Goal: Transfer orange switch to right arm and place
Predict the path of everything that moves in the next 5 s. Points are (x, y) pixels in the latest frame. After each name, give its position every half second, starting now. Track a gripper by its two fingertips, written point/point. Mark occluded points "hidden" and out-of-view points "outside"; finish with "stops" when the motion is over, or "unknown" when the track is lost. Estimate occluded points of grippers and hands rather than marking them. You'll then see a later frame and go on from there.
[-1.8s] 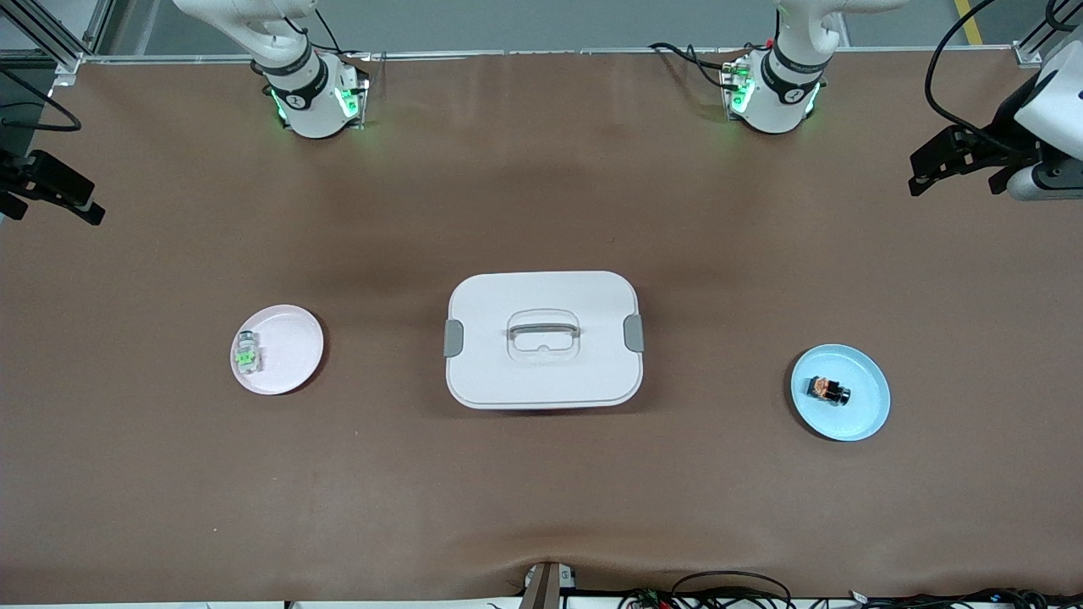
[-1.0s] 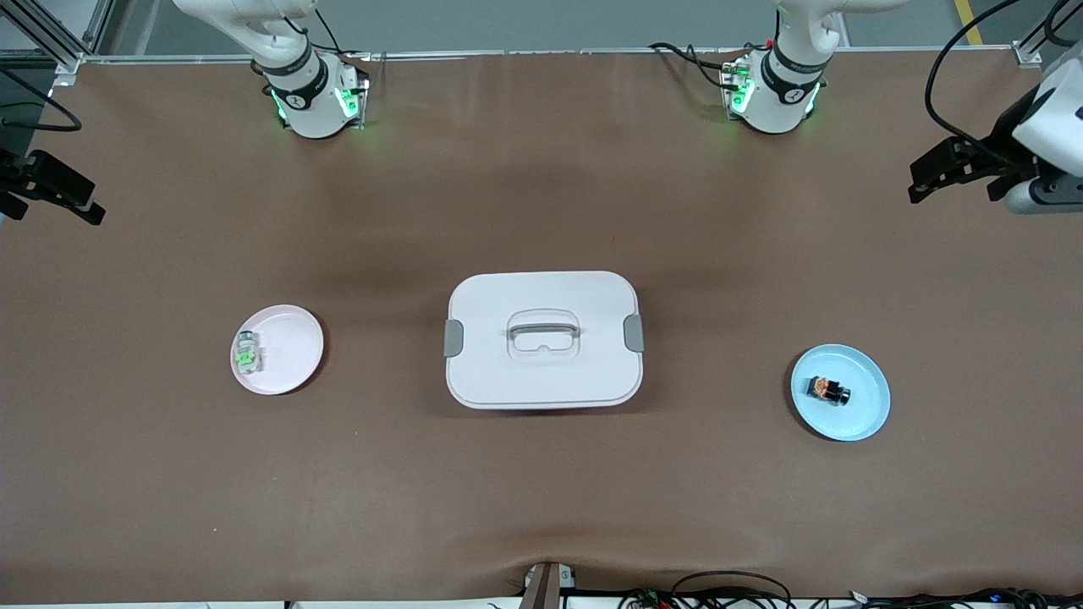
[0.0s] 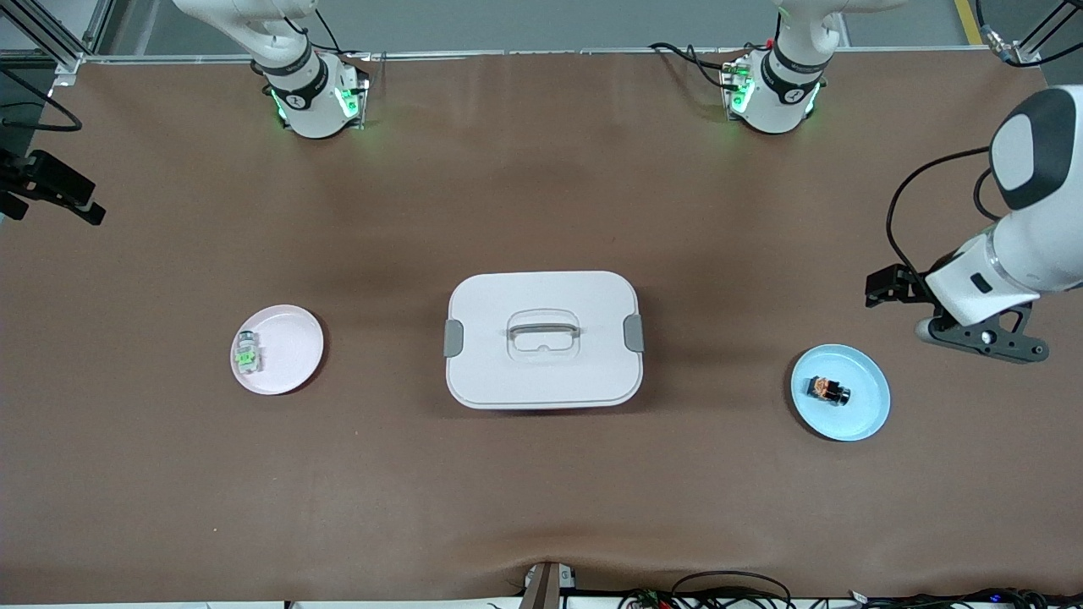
orange and black switch: (829, 391) (829, 391) (829, 391) (829, 391) (829, 391) (829, 391) (829, 391) (837, 383) (829, 345) (779, 301) (735, 287)
robot's left gripper: (872, 303)/(934, 317) (853, 331)/(907, 355) (824, 347)/(872, 372) (812, 362)/(858, 385) (813, 376)/(858, 398) (813, 382)/(858, 401) (809, 382)/(847, 396) (826, 379)/(862, 394) (817, 338)/(856, 353) (767, 294)/(809, 301) (721, 285)/(762, 279)

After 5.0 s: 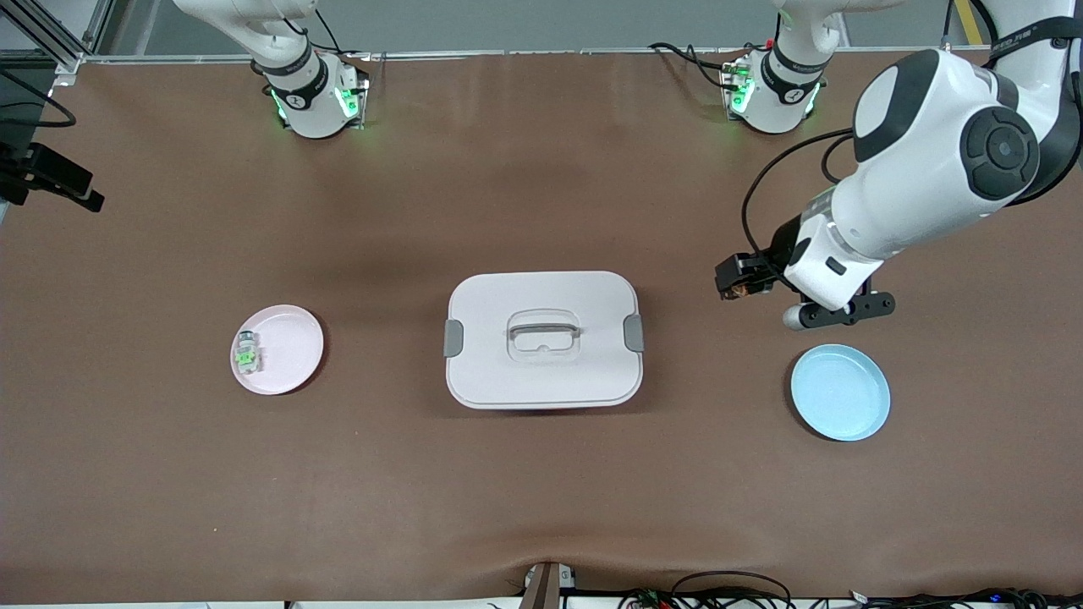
orange and black switch: (733, 286) (660, 257) (595, 242) (530, 226) (507, 220) (502, 219) stops
robot's left gripper: (719, 284)/(759, 278) (646, 258)/(681, 237) (577, 240)/(606, 211) (515, 239)/(538, 205) (497, 235)/(518, 200) (494, 233)/(515, 199) stops
robot's right gripper: (27, 198)/(98, 204) (40, 199)/(109, 203) (125, 212)/(172, 214) (205, 194)/(233, 194) (326, 180)/(350, 180) (402, 180)/(423, 177) (454, 208)/(479, 207) (473, 215)/(503, 208) (480, 225)/(514, 215) (485, 227)/(516, 219) (502, 226)/(514, 224)

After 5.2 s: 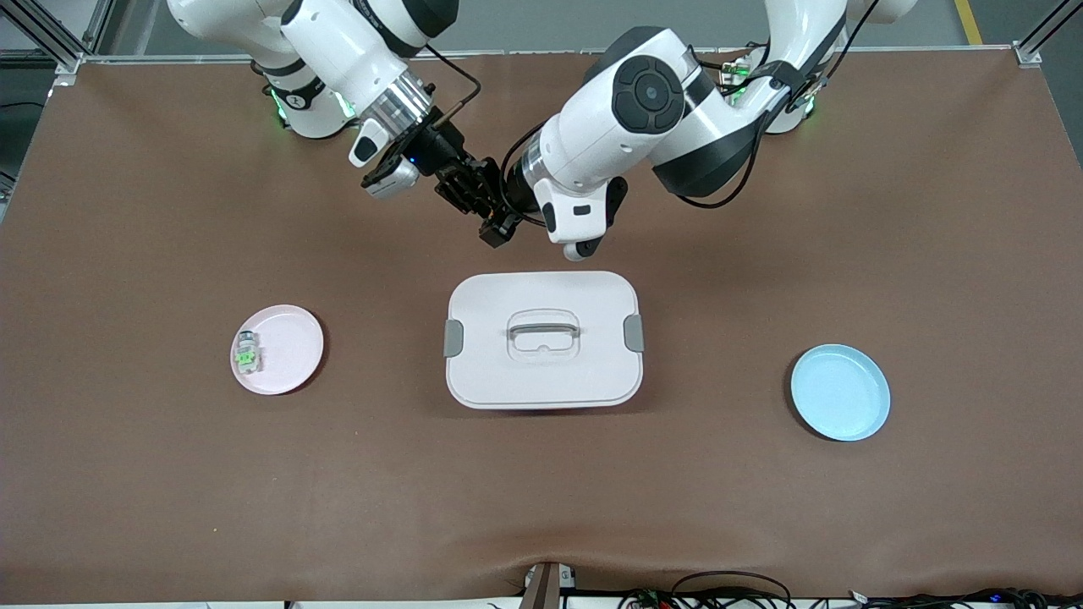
orange and black switch: (498, 217) (498, 217) (501, 219) (503, 222) (484, 238) (431, 252) (360, 257) (301, 263) (252, 272) (244, 296) (237, 320)
robot's left gripper: (486, 233)/(508, 199) (486, 234)/(508, 200) (494, 250)/(523, 206) (549, 298)/(574, 251) (638, 313)/(674, 269) (736, 336)/(783, 301) (873, 339)/(930, 314) (958, 315)/(1027, 303) (969, 272)/(1045, 267) (958, 223)/(1032, 219) (957, 201)/(1033, 198)
robot's right gripper: (502, 226)/(514, 224) (502, 227)/(514, 224) (505, 228)/(517, 226) (505, 229)/(518, 226) (487, 240)/(501, 237) (435, 254)/(450, 249) (363, 257)/(379, 251) (291, 259)/(310, 252) (244, 277)/(261, 262) (222, 307)/(234, 290) (228, 328)/(235, 310)

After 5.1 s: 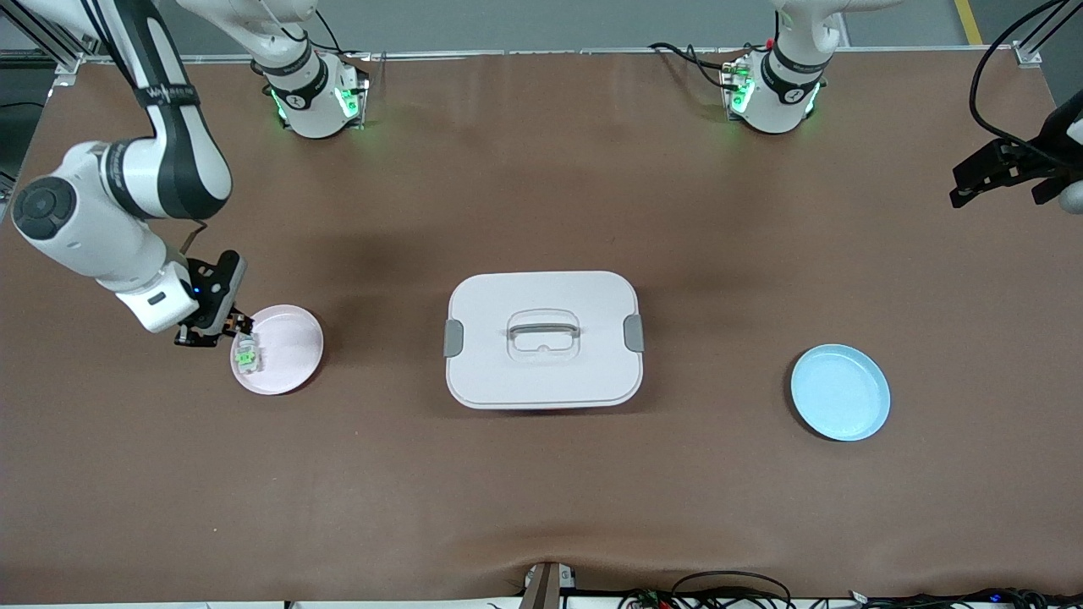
orange and black switch: (235, 325) (253, 344) (270, 347) (288, 348) stops
robot's left gripper: (956, 202)/(1032, 198) (951, 201)/(1025, 199) (950, 201)/(1024, 199) (945, 201)/(1020, 199) (932, 194)/(1007, 194) (931, 195)/(1005, 196) (932, 196)/(1007, 195) (932, 194)/(1007, 193) (942, 169)/(1019, 168) (937, 162)/(1015, 161) (931, 166)/(1007, 166)
robot's right gripper: (229, 335)/(236, 317) (249, 356)/(255, 339) (274, 361)/(280, 345) (289, 359)/(294, 344) (294, 358)/(299, 342) (293, 360)/(298, 341) (284, 372)/(296, 331) (249, 371)/(266, 326) (183, 361)/(212, 313) (144, 339)/(188, 296) (115, 313)/(175, 286)

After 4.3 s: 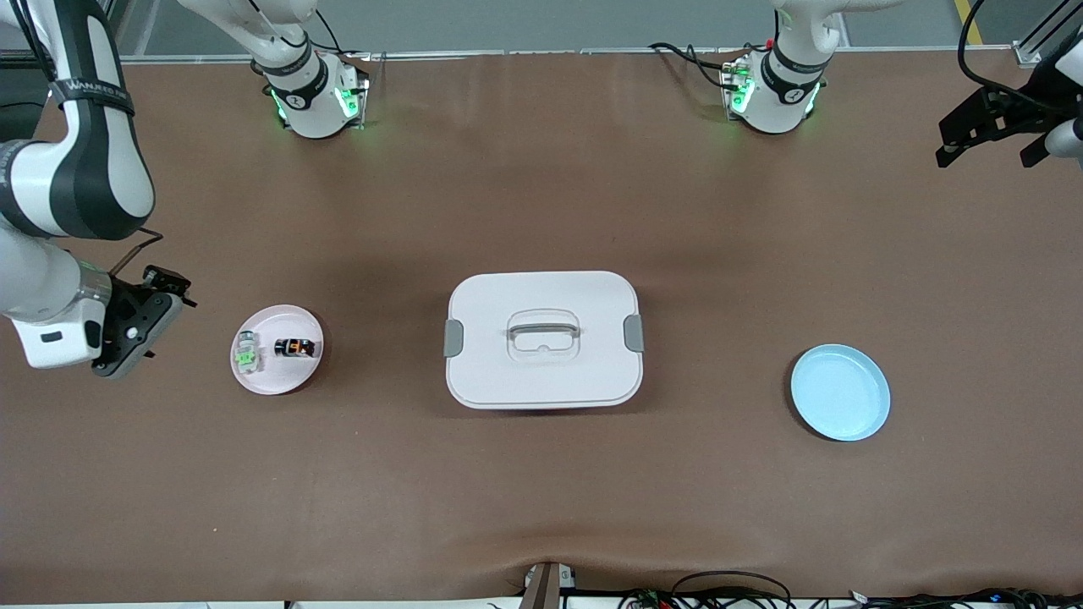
robot's left gripper: (942, 162)/(1020, 161) (934, 164)/(1010, 164) (923, 165)/(1000, 166) (922, 165)/(999, 166) (919, 170)/(995, 172) (906, 171)/(982, 174) (905, 172)/(981, 175) (903, 172)/(979, 175) (908, 176)/(983, 178) (915, 182)/(991, 184) (916, 183)/(991, 185)
robot's right gripper: (151, 351)/(190, 305) (133, 323)/(187, 288) (84, 292)/(151, 275) (30, 275)/(101, 265) (10, 273)/(85, 264) (9, 262)/(83, 258) (16, 251)/(88, 247) (12, 235)/(79, 239) (18, 236)/(86, 238) (7, 237)/(77, 237) (16, 230)/(86, 230)

